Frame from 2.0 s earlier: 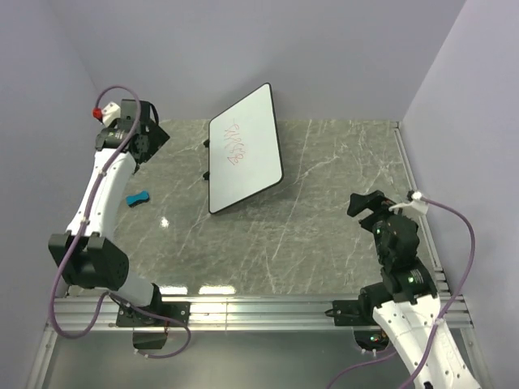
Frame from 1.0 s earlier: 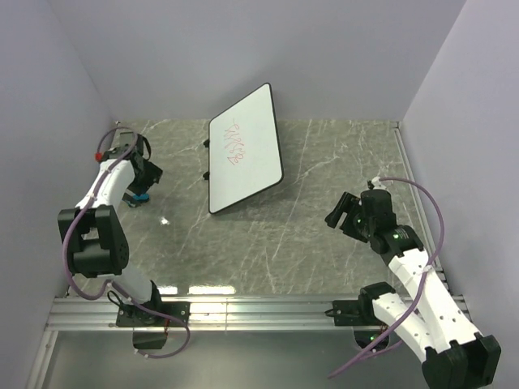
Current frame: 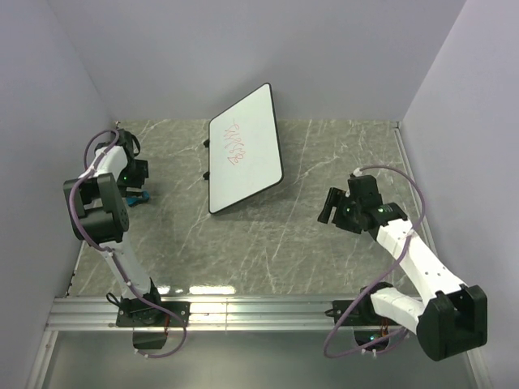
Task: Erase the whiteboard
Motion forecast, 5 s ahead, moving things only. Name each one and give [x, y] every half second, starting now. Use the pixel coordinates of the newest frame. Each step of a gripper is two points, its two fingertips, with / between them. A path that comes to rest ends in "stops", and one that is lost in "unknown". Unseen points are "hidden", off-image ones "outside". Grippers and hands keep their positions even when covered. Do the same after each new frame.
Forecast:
blue eraser: [138, 199] [138, 199] [144, 184] [190, 123] [231, 137] [247, 146] [221, 170] [239, 156] [223, 161] [228, 155] [246, 139]
robot's left gripper: [143, 199]/[145, 179] [138, 205]/[139, 188] [142, 194]/[143, 189] [182, 121]/[186, 117] [229, 135]/[233, 132] [247, 146]/[251, 143] [220, 172]/[225, 169] [246, 154]/[250, 152] [232, 156]/[236, 153] [232, 154]/[236, 152] [244, 139]/[247, 137]
robot's right gripper: [319, 218]/[340, 225] [317, 213]/[337, 220] [314, 201]/[334, 207] [290, 149]/[301, 155] [275, 132]/[287, 141] [266, 151]/[266, 151] [267, 150]/[267, 150] [267, 150]/[268, 150] stops

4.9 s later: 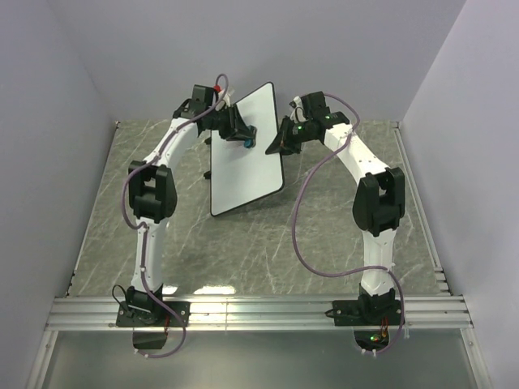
blue eraser: [250, 138] [219, 151] [257, 144] [229, 143] [232, 137] [236, 131] [221, 137] [262, 132] [229, 131] [231, 131] [253, 122]
robot's left gripper: [249, 138]/[252, 137] [220, 153]/[224, 151] [257, 145]/[261, 143] [224, 145]/[228, 142] [235, 137]/[238, 135] [237, 131]/[240, 129] [220, 139]/[224, 137] [263, 133]/[266, 132] [227, 134]/[231, 133] [231, 133]/[234, 131] [256, 122]/[259, 121]
robot's right gripper: [267, 154]/[267, 154] [267, 155]/[267, 155] [268, 155]/[268, 155] [268, 156]/[268, 156] [268, 157]/[268, 157] [269, 160]/[269, 160] [269, 162]/[269, 162] [271, 165]/[271, 165] [271, 165]/[271, 165] [271, 167]/[271, 167] [271, 169]/[271, 170]

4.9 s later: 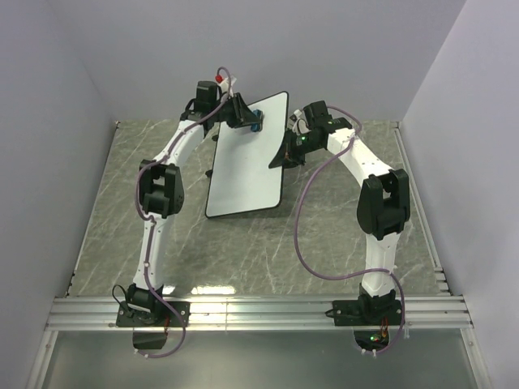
blue eraser: [257, 122] [225, 128] [235, 122] [251, 114] [236, 114] [241, 120] [243, 136] [244, 156] [233, 154] [246, 155] [232, 150]
robot's left gripper: [257, 123]/[260, 121] [224, 130]/[228, 128] [236, 123]/[239, 121] [251, 116]/[254, 114] [235, 116]/[238, 114] [242, 122]/[246, 120] [247, 129]/[251, 127] [243, 161]/[248, 160] [228, 155]/[232, 153] [248, 156]/[252, 154] [227, 150]/[231, 148]

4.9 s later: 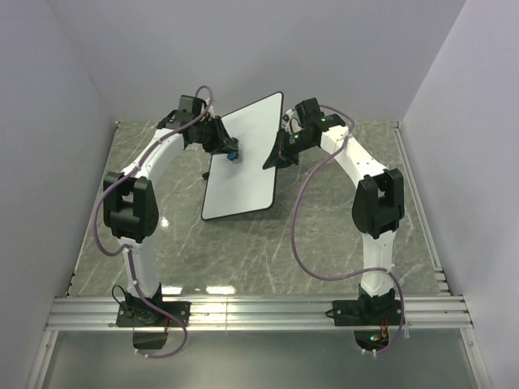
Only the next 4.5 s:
blue eraser: [233, 150] [230, 154] [239, 151] [238, 157] [209, 138] [178, 156] [161, 182] [162, 200] [164, 204] [164, 204]
robot's left gripper: [232, 151]/[236, 149] [228, 155]/[232, 153] [239, 152]/[243, 150] [237, 159]/[242, 157] [208, 138]/[212, 135] [166, 156]/[170, 152] [154, 177]/[161, 172] [144, 188]/[161, 176] [171, 171]/[189, 161] [158, 163]/[182, 150]
robot's right gripper: [264, 169]/[265, 169] [265, 170]/[265, 170] [265, 170]/[265, 170] [265, 170]/[266, 170] [264, 161]/[264, 161] [263, 146]/[272, 153] [270, 133]/[283, 144] [283, 168]/[297, 176] [285, 190]/[299, 196] [285, 202]/[298, 207]

